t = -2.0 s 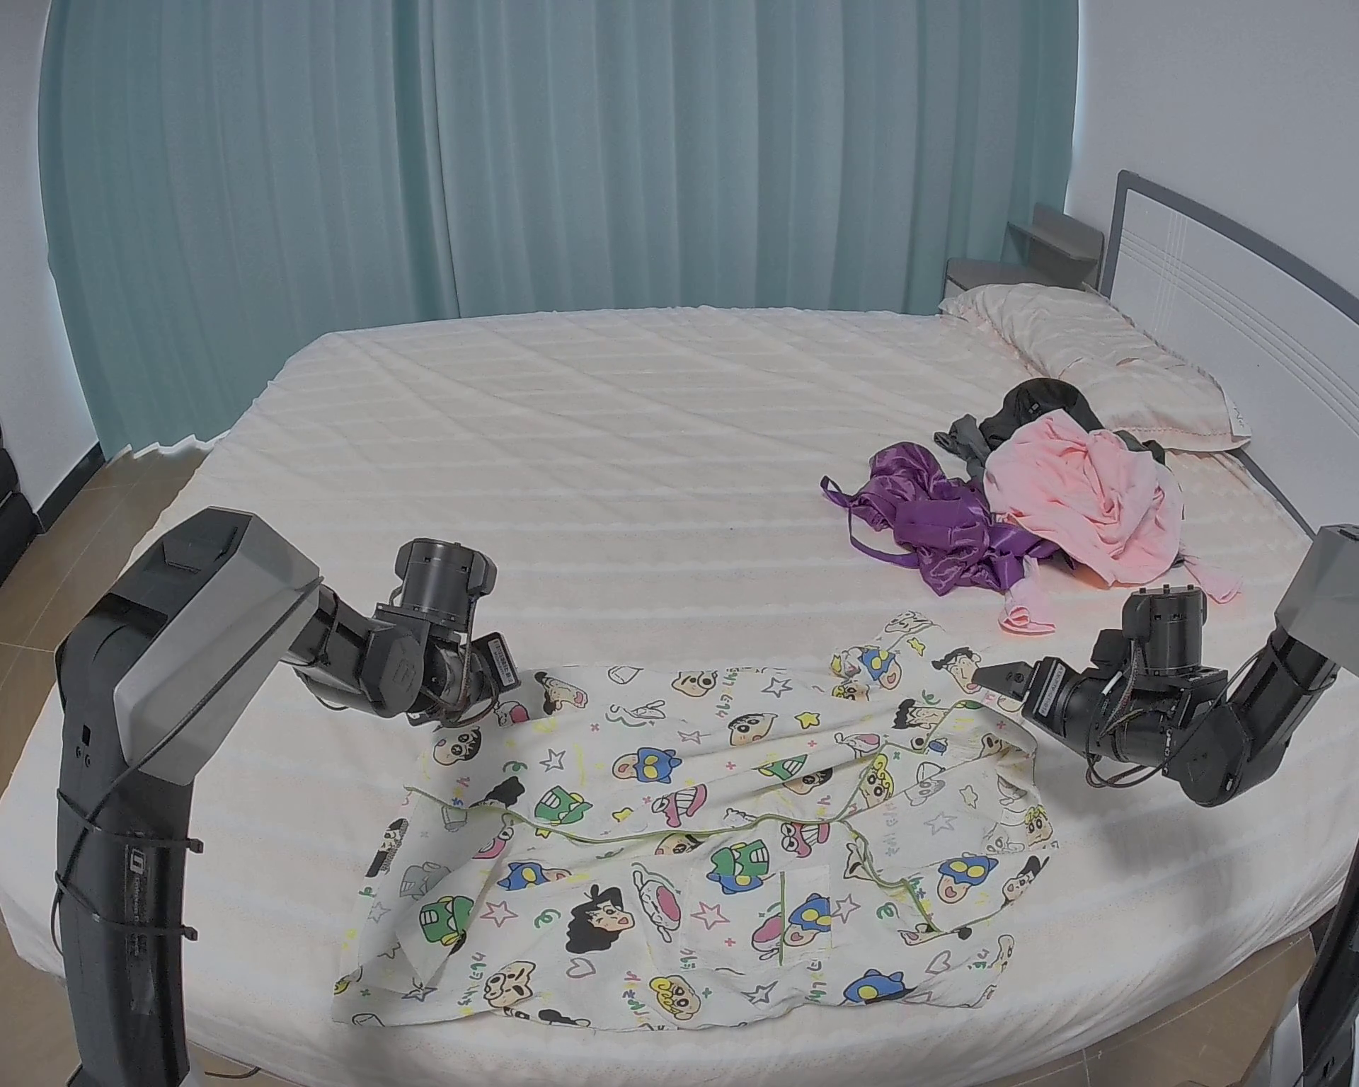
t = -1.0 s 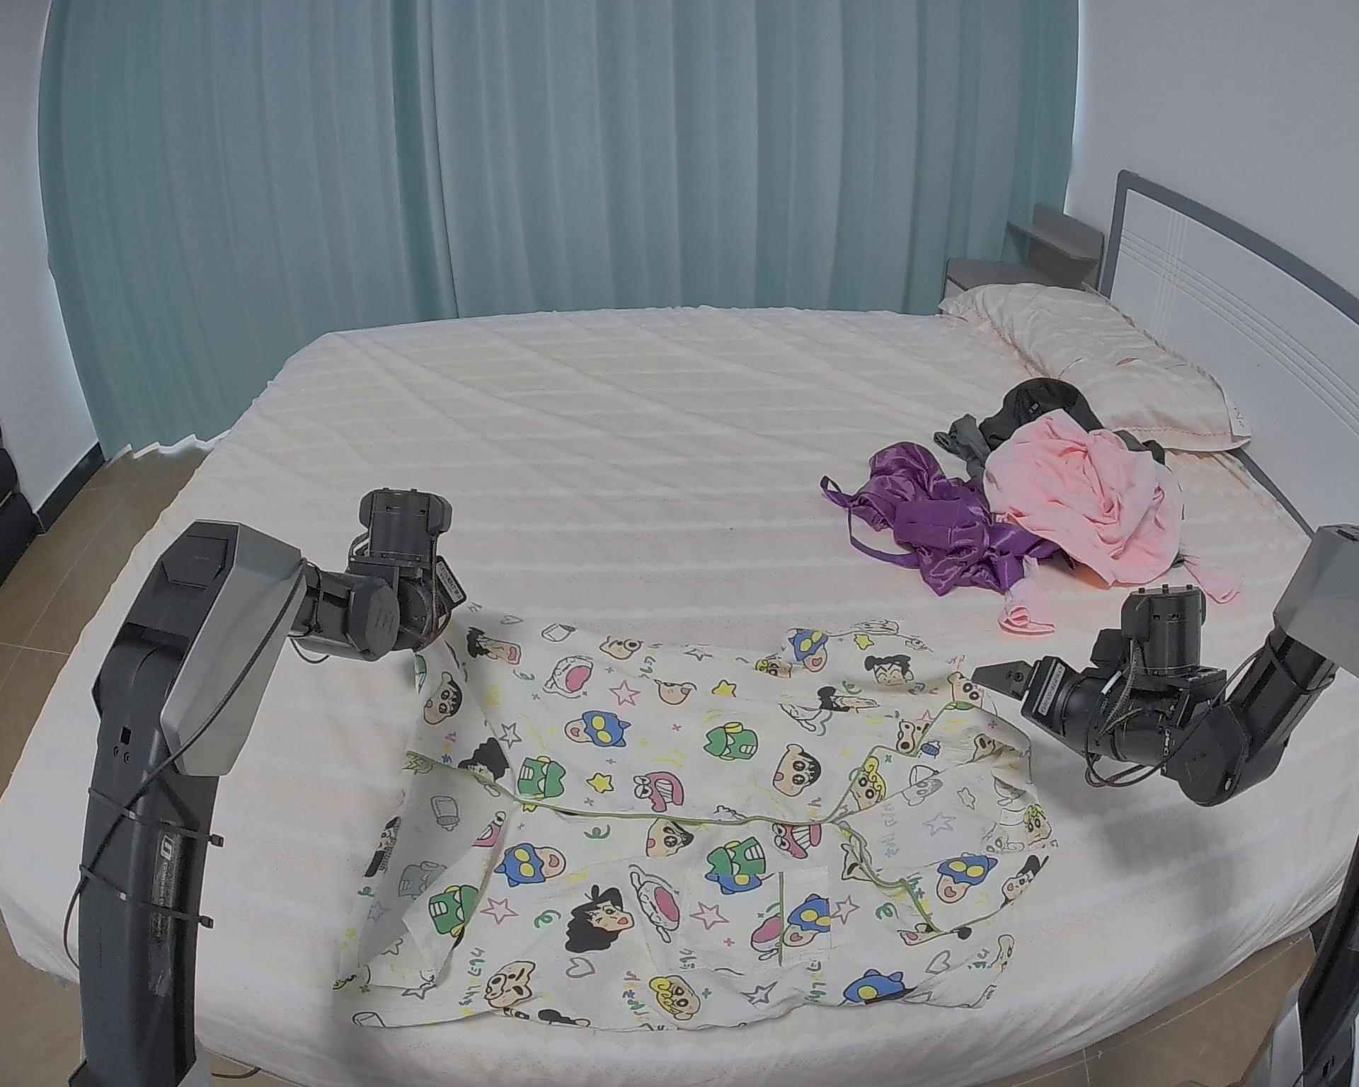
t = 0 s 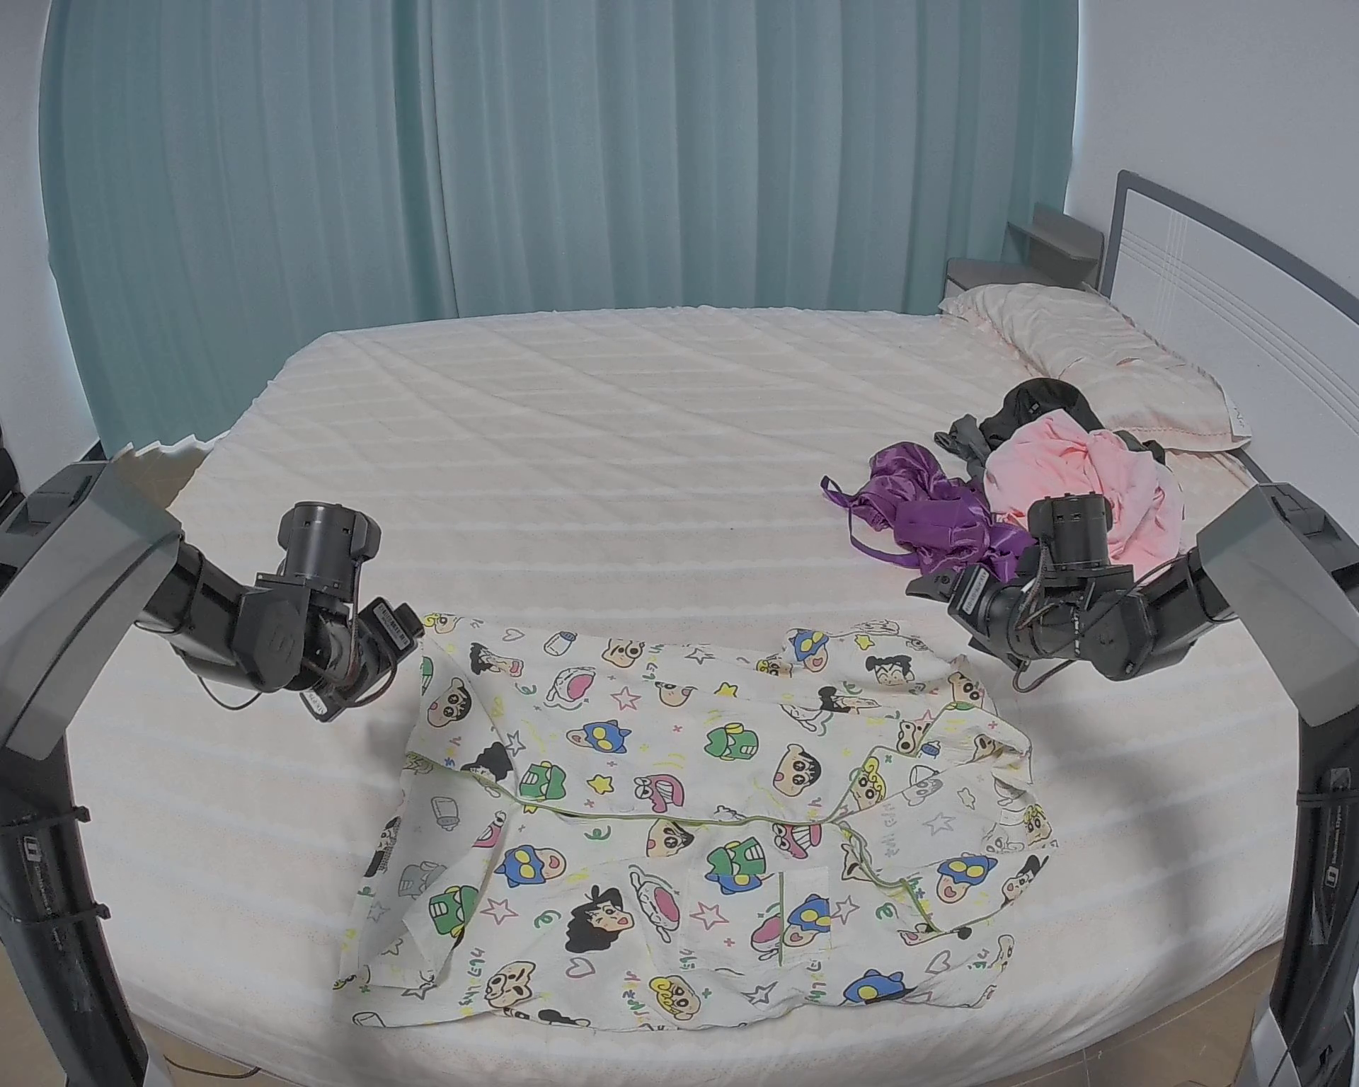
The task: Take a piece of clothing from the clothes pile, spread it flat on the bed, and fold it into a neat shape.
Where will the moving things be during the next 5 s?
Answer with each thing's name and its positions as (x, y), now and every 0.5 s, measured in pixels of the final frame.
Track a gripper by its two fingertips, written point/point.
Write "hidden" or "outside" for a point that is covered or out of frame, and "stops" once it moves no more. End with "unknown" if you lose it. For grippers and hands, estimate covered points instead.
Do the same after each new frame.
robot's left gripper: (344, 697)/(415, 638) (362, 752)/(436, 686) (378, 769)/(456, 701) (377, 766)/(456, 697) (380, 763)/(458, 695) (379, 769)/(458, 702) (378, 851)/(459, 790) (391, 918)/(464, 849) (423, 919)/(488, 843) (427, 883)/(429, 880) (382, 794)/(384, 791)
robot's right gripper: (912, 590)/(971, 641) (873, 585)/(939, 629) (877, 630)/(894, 639) (917, 581)/(920, 584) (948, 564)/(955, 570) (938, 526)/(997, 567) (1012, 600)/(1072, 636) (1052, 678)/(1106, 729) (1061, 693)/(1109, 752) stops

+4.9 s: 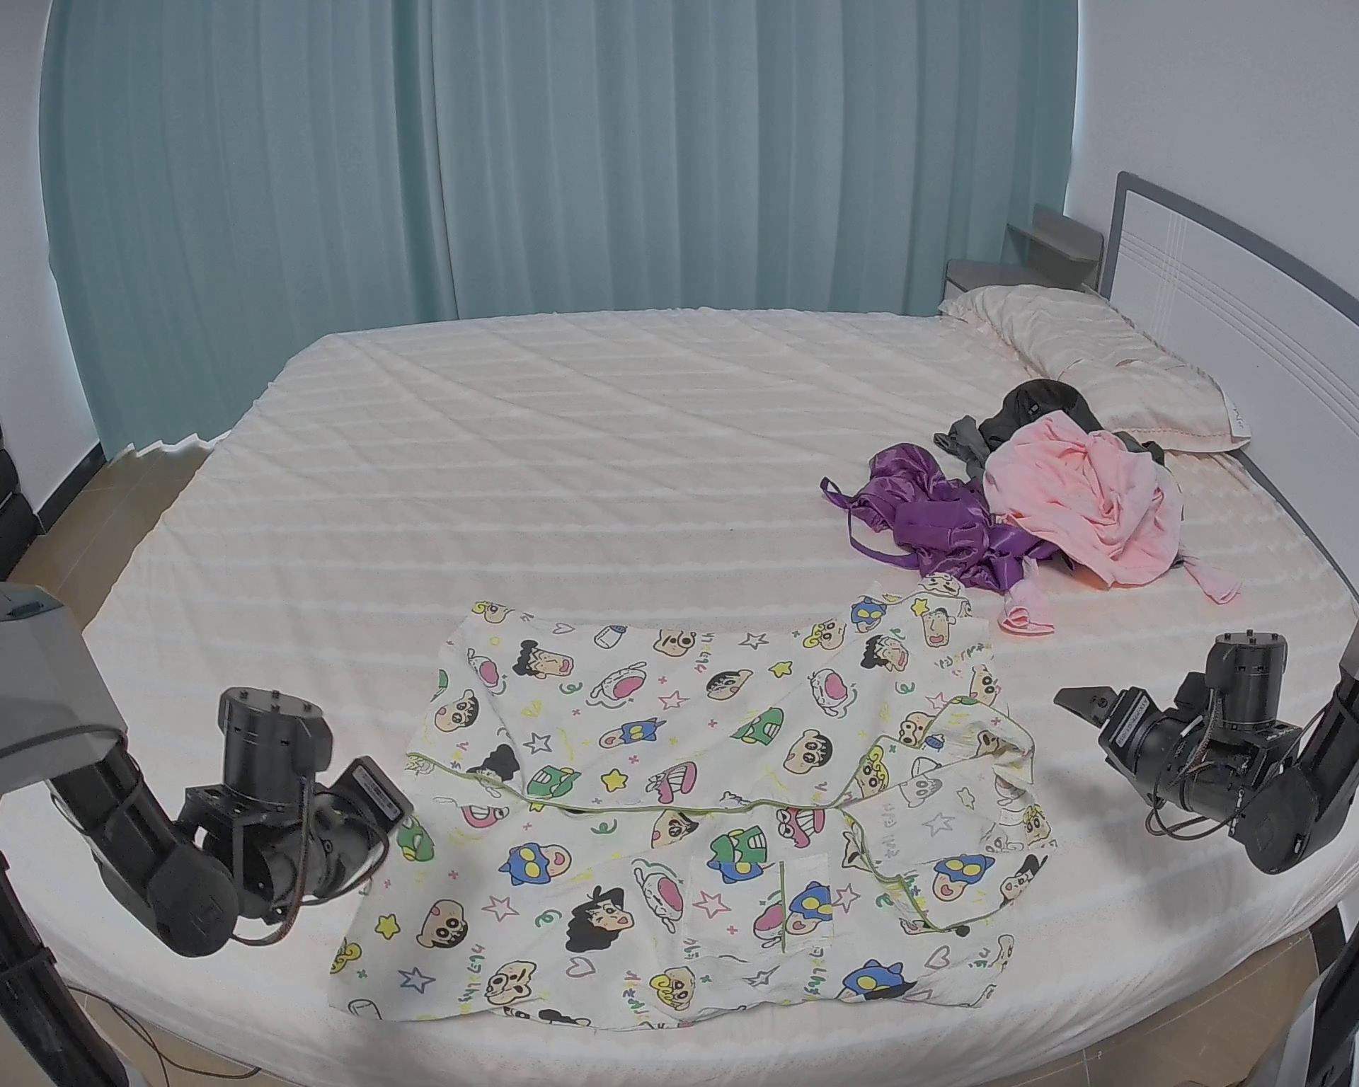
white cartoon-print pajama shirt: (701, 815) (699, 815) (699, 815) (699, 815) (699, 815) (700, 815) (701, 815) (701, 815) (701, 815) (716, 812) (731, 808)
robot's left gripper: (396, 809)/(398, 807) (364, 798)/(367, 795) (360, 785)/(374, 768) (322, 838)/(377, 771) (326, 854)/(379, 786) (329, 861)/(383, 792) (329, 861)/(383, 793) (330, 862)/(384, 793) (332, 863)/(386, 795) (335, 865)/(390, 797) (341, 870)/(398, 804)
robot's right gripper: (1060, 697)/(1109, 755) (1055, 703)/(1105, 760) (1052, 709)/(1102, 766) (1039, 740)/(1095, 787) (974, 675)/(1022, 741) (920, 653)/(972, 718) (978, 655)/(1022, 719) (991, 702)/(1047, 754) (1004, 766)/(1030, 780) (1078, 774)/(1081, 776) (1108, 745)/(1111, 748)

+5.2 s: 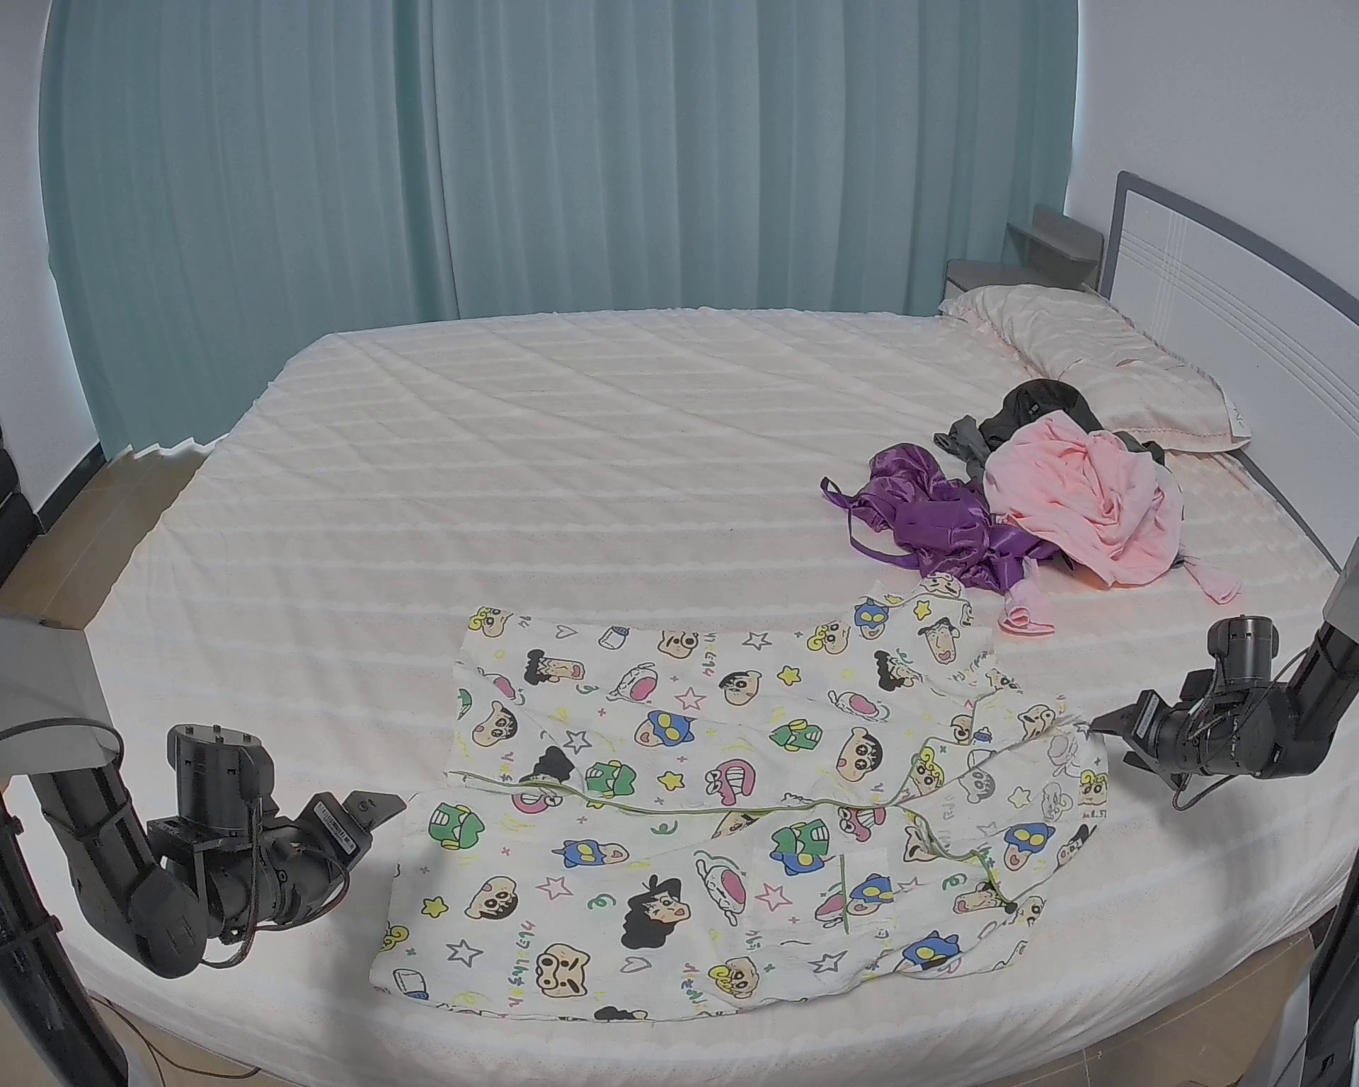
white cartoon-print pajama shirt: (737, 807) (737, 801) (737, 749) (737, 739) (737, 739) (739, 735) (739, 735) (739, 735) (739, 734) (739, 732) (740, 721)
robot's left gripper: (343, 873)/(400, 806) (369, 893)/(426, 823) (392, 941)/(464, 881) (402, 930)/(477, 872) (434, 885)/(443, 878) (428, 843)/(431, 840) (426, 843)/(429, 840) (426, 844)/(429, 840) (427, 842)/(429, 839) (425, 844)/(428, 841) (411, 827)/(414, 824)
robot's right gripper: (1094, 727)/(1125, 756) (1083, 756)/(1133, 807) (1052, 814)/(1107, 862) (1030, 831)/(1088, 875) (984, 857)/(1051, 888) (957, 853)/(1027, 873) (940, 878)/(1015, 886) (970, 880)/(1044, 879) (947, 880)/(1021, 872) (985, 872)/(989, 872) (1007, 815)/(1010, 816)

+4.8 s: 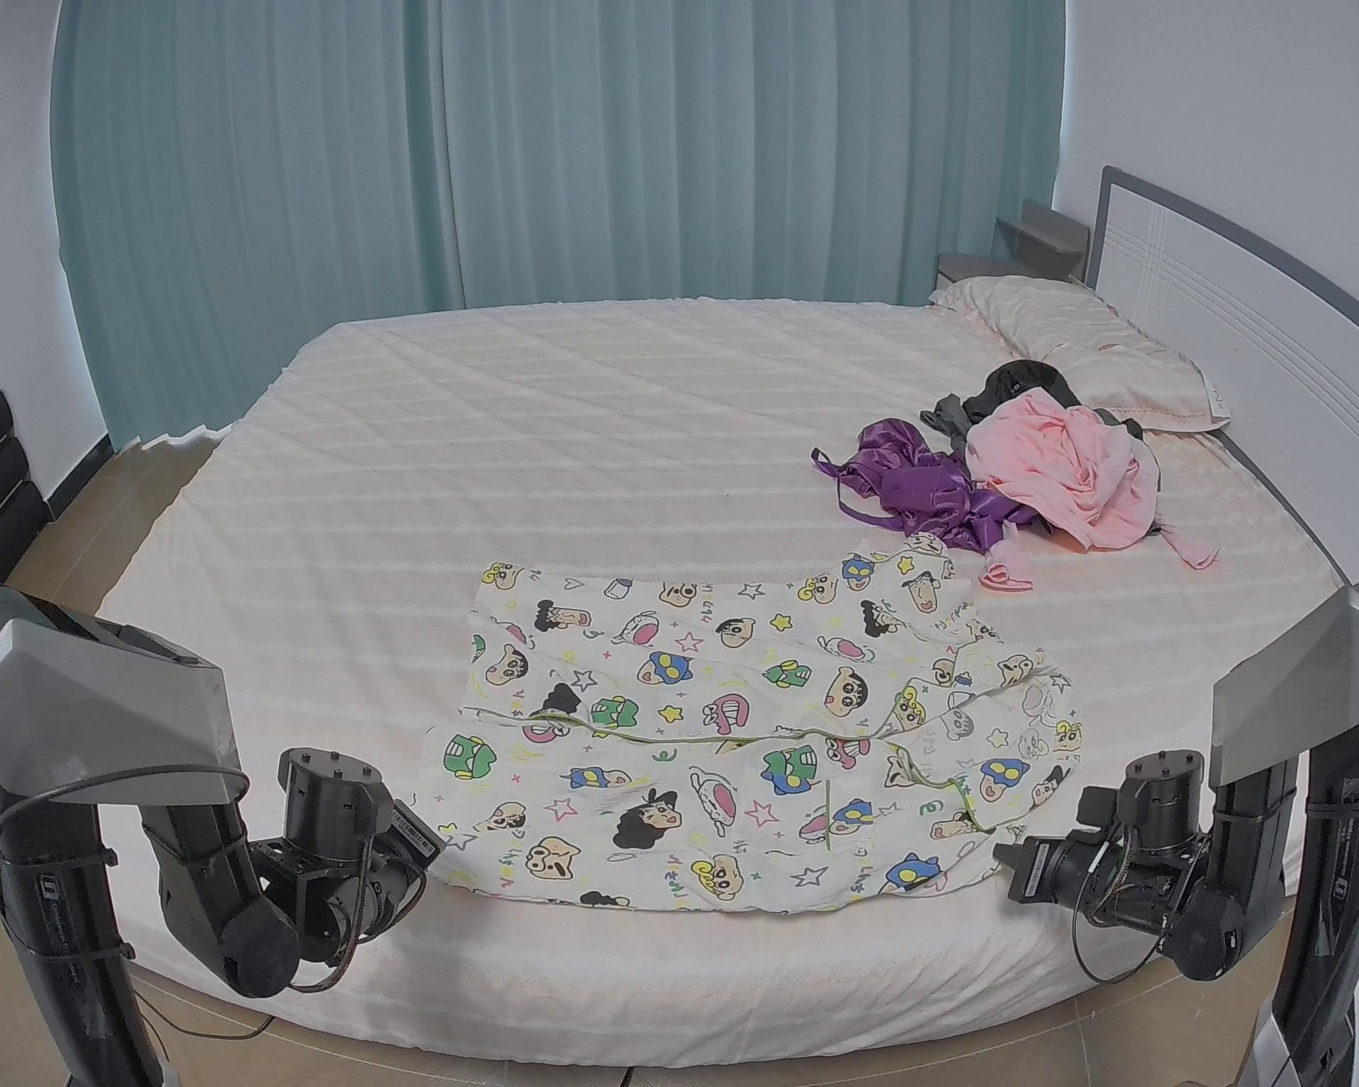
white cartoon-print pajama shirt: (739, 730) (741, 707) (743, 688) (743, 690) (743, 690) (744, 690) (745, 690) (745, 690) (746, 693) (750, 706) (754, 720)
robot's left gripper: (416, 842)/(419, 839) (406, 785)/(408, 782) (411, 758)/(413, 755) (416, 772)/(418, 769) (415, 779)/(417, 775) (414, 783)/(416, 780) (412, 785)/(415, 781) (412, 785)/(414, 782) (412, 786)/(414, 783) (408, 788)/(410, 785) (377, 795)/(380, 792)
robot's right gripper: (998, 848)/(1002, 848) (1013, 746)/(1016, 748) (979, 674)/(982, 675) (964, 640)/(1025, 673) (942, 729)/(1003, 754) (937, 739)/(1000, 759) (953, 708)/(1019, 728) (913, 762)/(984, 773) (890, 775)/(950, 783) (956, 773)/(959, 774) (1019, 832)/(1023, 832)

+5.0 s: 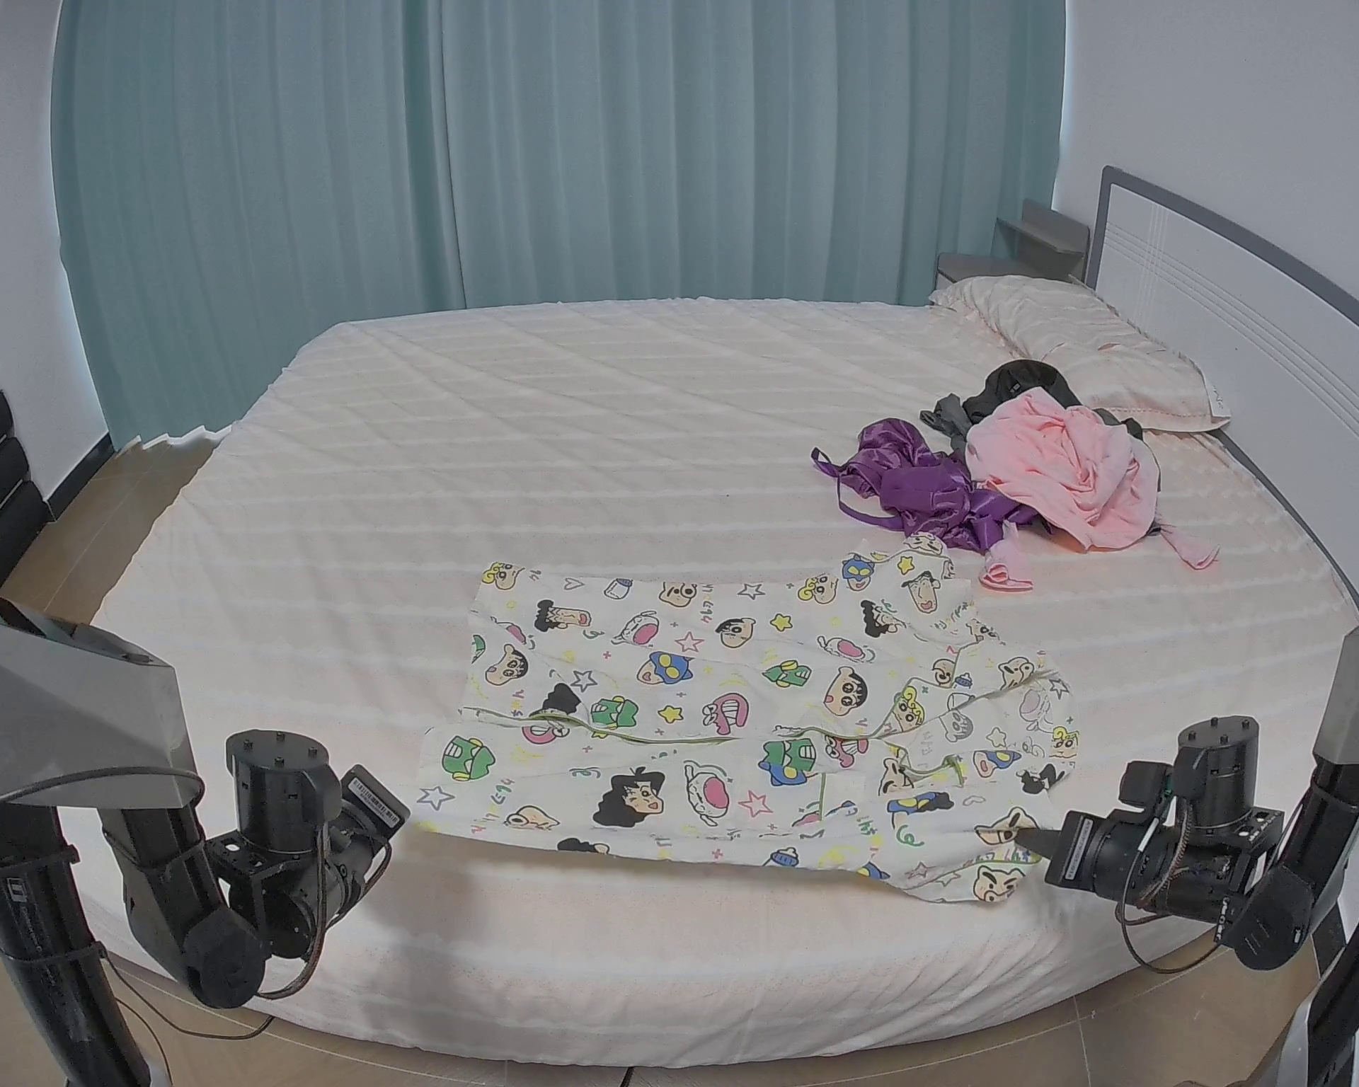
white cartoon-print pajama shirt: (754, 720) (751, 744) (747, 769) (741, 779) (741, 781) (741, 781) (741, 781) (741, 781) (743, 779) (755, 774) (766, 769)
robot's left gripper: (377, 795)/(380, 792) (376, 850)/(380, 847) (389, 912)/(393, 910) (393, 952)/(398, 950) (341, 924)/(428, 882) (289, 832)/(364, 771) (348, 789)/(412, 713) (374, 815)/(437, 739) (379, 822)/(443, 747) (382, 827)/(446, 754) (404, 876)/(476, 813)
robot's right gripper: (1019, 832)/(1023, 832) (1040, 896)/(1044, 897) (1051, 944)/(1055, 944) (1038, 969)/(1055, 968) (1022, 909)/(1096, 916) (1032, 754)/(1096, 789) (1052, 665)/(1103, 715) (1034, 696)/(1079, 733) (1072, 706)/(1074, 708) (1094, 684)/(1095, 687) (1087, 662)/(1124, 713)

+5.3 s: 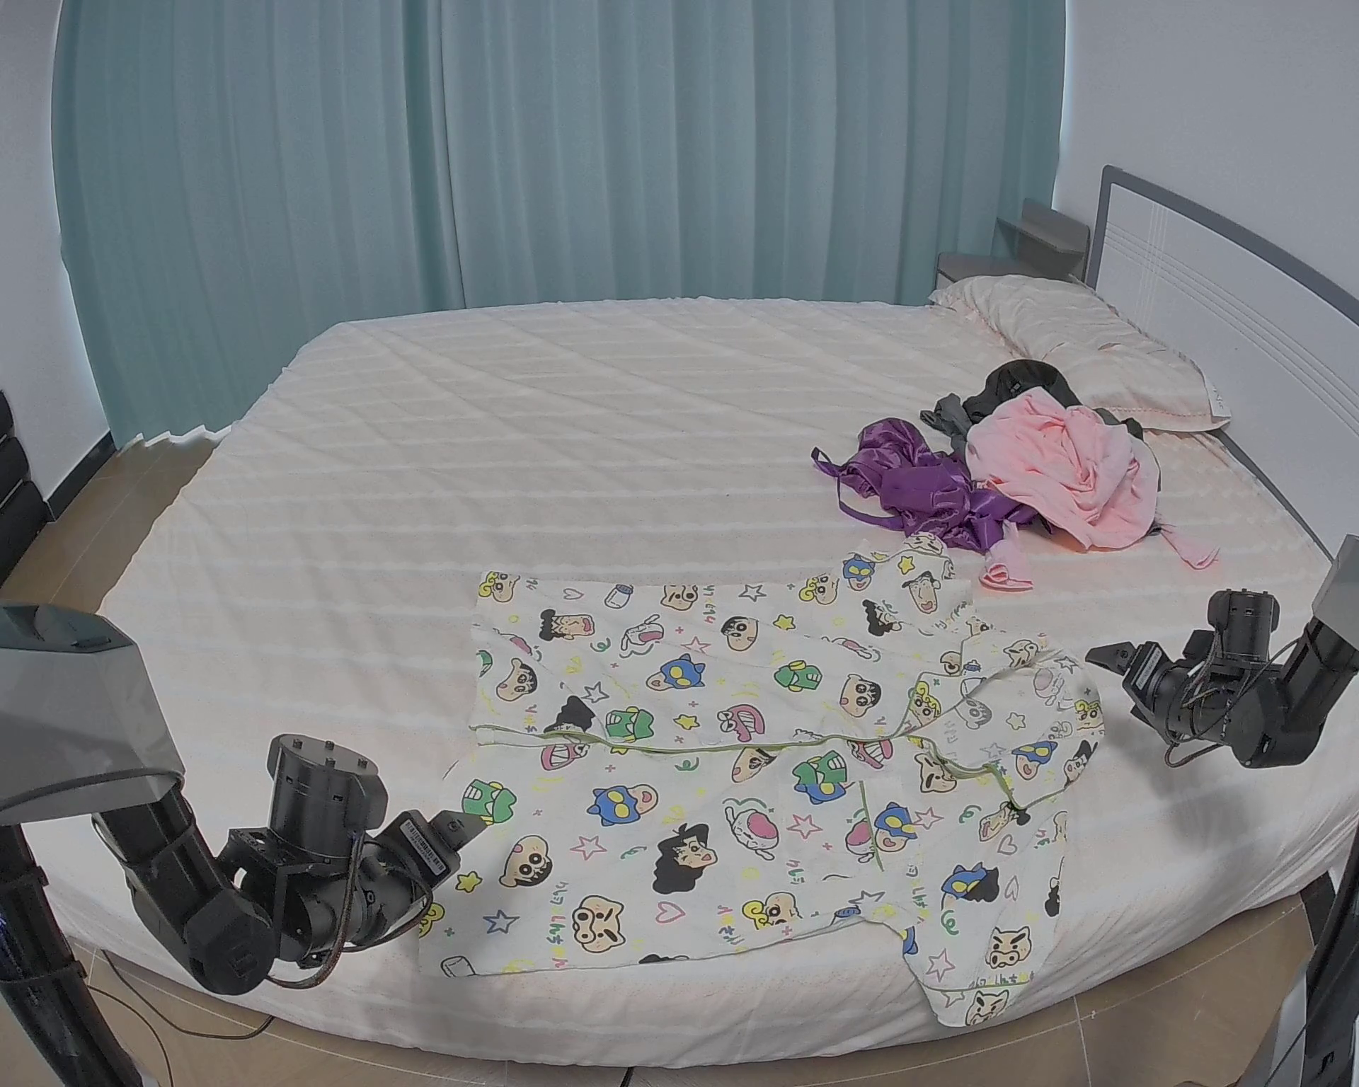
white cartoon-print pajama shirt: (773, 766) (773, 766) (773, 766) (774, 765) (776, 763) (779, 762) (781, 763) (781, 766) (781, 778) (781, 794) (781, 811)
robot's left gripper: (406, 888)/(479, 825) (428, 924)/(508, 870) (438, 935)/(522, 884) (443, 935)/(528, 885) (443, 934)/(529, 883) (443, 933)/(528, 883) (442, 933)/(528, 883) (442, 930)/(527, 879) (441, 929)/(526, 878) (438, 924)/(522, 872) (427, 900)/(508, 844)
robot's right gripper: (1091, 657)/(1133, 709) (1036, 741)/(1097, 784) (1007, 852)/(1073, 865) (995, 881)/(1054, 888) (1033, 856)/(1035, 857) (1062, 814)/(1065, 815) (1076, 824)/(1079, 825) (1093, 851)/(1095, 853) (1056, 859)/(1103, 874) (1053, 806)/(1123, 832) (1026, 699)/(1092, 740)

